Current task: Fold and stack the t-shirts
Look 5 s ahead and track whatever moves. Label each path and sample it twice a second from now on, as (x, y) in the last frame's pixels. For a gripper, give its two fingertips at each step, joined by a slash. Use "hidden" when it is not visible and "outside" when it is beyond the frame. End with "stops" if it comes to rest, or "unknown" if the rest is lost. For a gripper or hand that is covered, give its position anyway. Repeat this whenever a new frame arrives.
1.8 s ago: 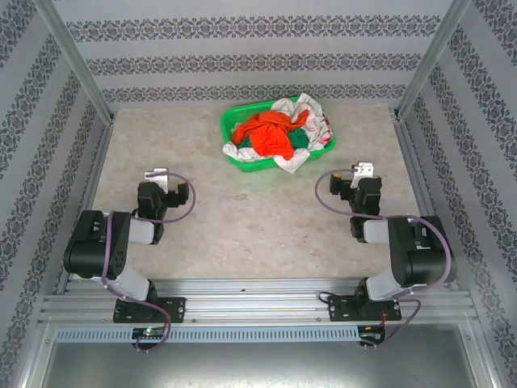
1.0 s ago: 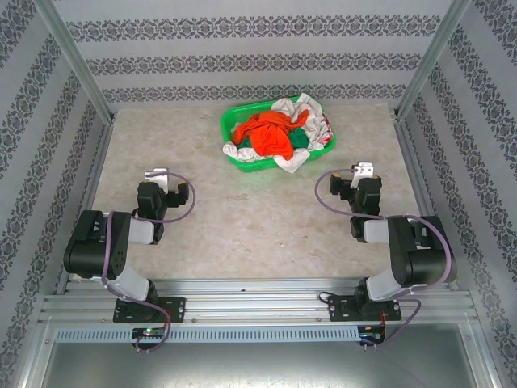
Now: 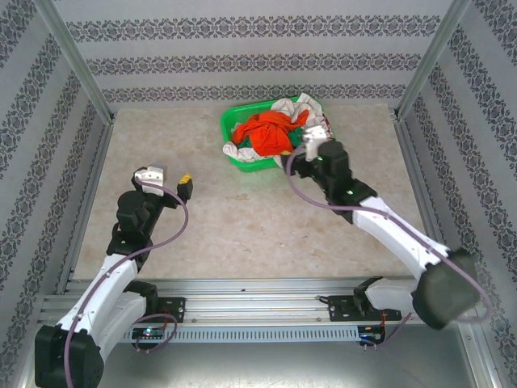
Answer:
green plastic basket: (277, 134) (277, 134) (277, 134) (280, 133) (292, 129) (293, 129) (296, 128) (316, 123) (347, 119) (360, 116) (363, 116)
orange t-shirt: (269, 133) (269, 133) (269, 133) (272, 132) (288, 127) (288, 127) (292, 125) (312, 120) (343, 115) (355, 113) (357, 113)
dark green t-shirt: (275, 138) (275, 138) (275, 138) (278, 137) (292, 133) (292, 133) (295, 131) (315, 126) (346, 122) (358, 120) (360, 120)
white t-shirt: (291, 132) (291, 132) (291, 132) (293, 131) (306, 126) (307, 126) (310, 124) (330, 120) (361, 117) (373, 116) (375, 116)
robot's left gripper: (155, 167)/(186, 174) (160, 176)/(190, 185) (164, 177)/(193, 187) (181, 179)/(208, 193) (199, 176)/(224, 192) (185, 174)/(214, 190) (187, 175)/(215, 191) (199, 178)/(225, 195) (212, 178)/(236, 197) (212, 178)/(237, 197) (220, 180)/(243, 202)
robot's right gripper: (287, 152)/(317, 143) (226, 148)/(249, 140) (224, 148)/(232, 146) (239, 142)/(241, 141) (248, 137)/(264, 132) (231, 140)/(248, 134) (246, 144)/(252, 142) (267, 137)/(271, 135) (301, 126)/(306, 125) (311, 120)/(316, 119) (304, 111)/(322, 106)

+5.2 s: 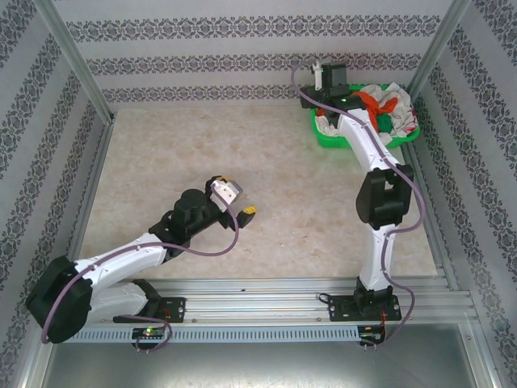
orange t-shirt: (358, 113) (356, 114) (354, 114) (354, 114) (355, 114) (352, 109) (350, 102) (324, 102) (274, 116) (257, 148) (227, 165)
robot's left gripper: (232, 182)/(253, 205) (246, 184)/(265, 209) (245, 184)/(264, 209) (244, 182)/(264, 207) (245, 183)/(264, 207) (245, 182)/(265, 207) (246, 181)/(266, 205) (246, 179)/(267, 203) (225, 172)/(251, 192) (200, 176)/(229, 187) (167, 181)/(197, 180)
robot's right gripper: (308, 94)/(330, 90) (339, 104)/(352, 104) (349, 89)/(350, 89) (343, 77)/(360, 78) (340, 99)/(347, 99) (347, 93)/(347, 93) (357, 60)/(357, 60) (334, 27)/(334, 27) (289, 50)/(289, 50) (254, 103)/(254, 103) (231, 108)/(231, 108)

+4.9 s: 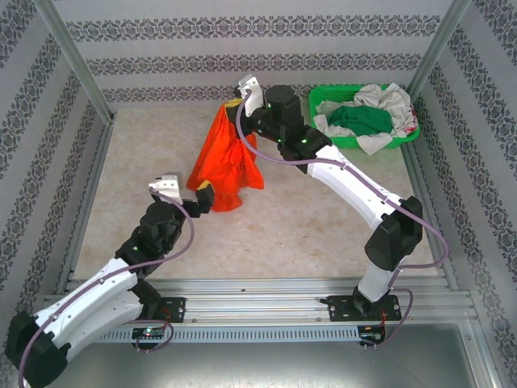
orange t-shirt: (225, 162) (232, 177) (237, 187) (237, 187) (237, 187) (240, 186) (248, 186) (257, 185) (249, 162) (217, 93) (212, 168)
robot's left gripper: (176, 181)/(206, 181) (160, 192)/(190, 185) (182, 223)/(206, 209) (201, 227)/(210, 218) (208, 221)/(208, 221) (208, 219)/(208, 219) (183, 178)/(183, 178) (175, 175)/(175, 175) (159, 125)/(159, 125) (124, 51)/(124, 51) (150, 157)/(152, 155)
robot's right gripper: (228, 105)/(228, 105) (279, 136)/(294, 131) (273, 171)/(289, 170) (270, 182)/(286, 182) (270, 192)/(282, 193) (269, 205)/(269, 205) (304, 159)/(304, 159) (313, 152)/(313, 152) (301, 111)/(301, 111) (291, 47)/(291, 47) (266, 177)/(272, 173)

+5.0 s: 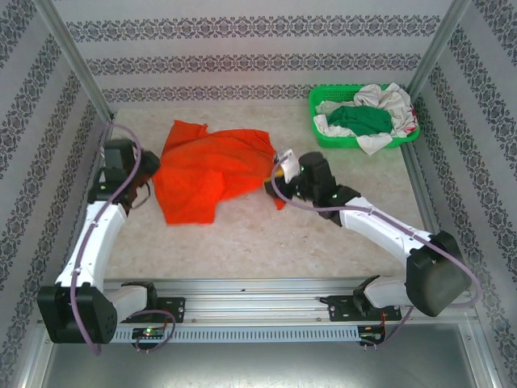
orange t-shirt: (212, 168) (220, 179) (227, 188) (227, 188) (227, 188) (227, 188) (227, 188) (228, 189) (224, 179) (230, 183) (230, 157)
robot's left gripper: (151, 160)/(153, 157) (143, 216)/(163, 194) (163, 254)/(174, 240) (164, 256)/(174, 243) (169, 249)/(173, 245) (173, 240)/(173, 240) (173, 239)/(173, 239) (170, 241)/(170, 241) (147, 206)/(147, 206) (145, 189)/(145, 189) (155, 132)/(155, 132)
robot's right gripper: (265, 180)/(273, 175) (272, 187)/(295, 183) (297, 198)/(317, 205) (299, 201)/(319, 208) (307, 203)/(324, 211) (319, 212)/(333, 221) (319, 216)/(327, 221) (323, 216)/(323, 216) (334, 189)/(334, 189) (331, 162)/(331, 162) (298, 98)/(298, 98)

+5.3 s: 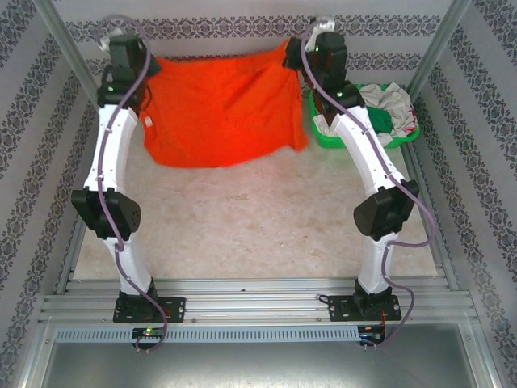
orange t-shirt: (223, 110) (220, 97) (219, 123) (219, 158) (218, 180) (219, 183) (222, 178) (224, 173) stops
robot's left gripper: (141, 60)/(141, 60) (106, 37)/(106, 37) (153, 194)/(153, 194) (155, 223)/(155, 223) (146, 247)/(155, 234) (145, 216)/(162, 197) (160, 200)/(175, 184) (162, 186)/(180, 167) (145, 209)/(157, 191) (154, 240)/(161, 227) (155, 242)/(161, 232)
robot's right gripper: (293, 40)/(293, 40) (321, 8)/(321, 8) (306, 185)/(306, 185) (304, 215)/(304, 215) (311, 211)/(324, 217) (286, 178)/(304, 182) (279, 173)/(294, 180) (284, 169)/(300, 176) (272, 174)/(289, 179) (271, 180)/(288, 185) (273, 182)/(289, 187)

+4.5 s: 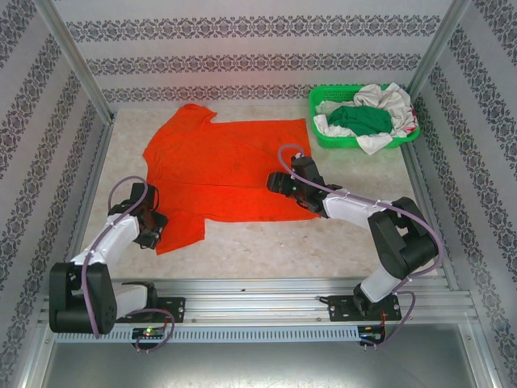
orange t-shirt: (225, 172) (225, 172) (225, 172) (225, 173) (225, 173) (226, 171) (227, 169) (229, 166) stops
robot's left gripper: (154, 240)/(161, 227) (155, 242)/(161, 232) (158, 236)/(158, 236) (157, 235)/(157, 235) (159, 236)/(159, 236) (156, 233)/(156, 233) (148, 211)/(148, 211) (151, 192)/(151, 192) (151, 180)/(151, 180) (153, 169)/(153, 169) (154, 164)/(154, 164)
robot's right gripper: (271, 180)/(288, 185) (272, 182)/(289, 187) (293, 188)/(309, 195) (319, 209)/(328, 215) (312, 211)/(318, 215) (320, 215)/(320, 215) (326, 203)/(326, 203) (323, 191)/(323, 191) (319, 180)/(319, 180) (320, 179)/(320, 179) (318, 175)/(318, 175)

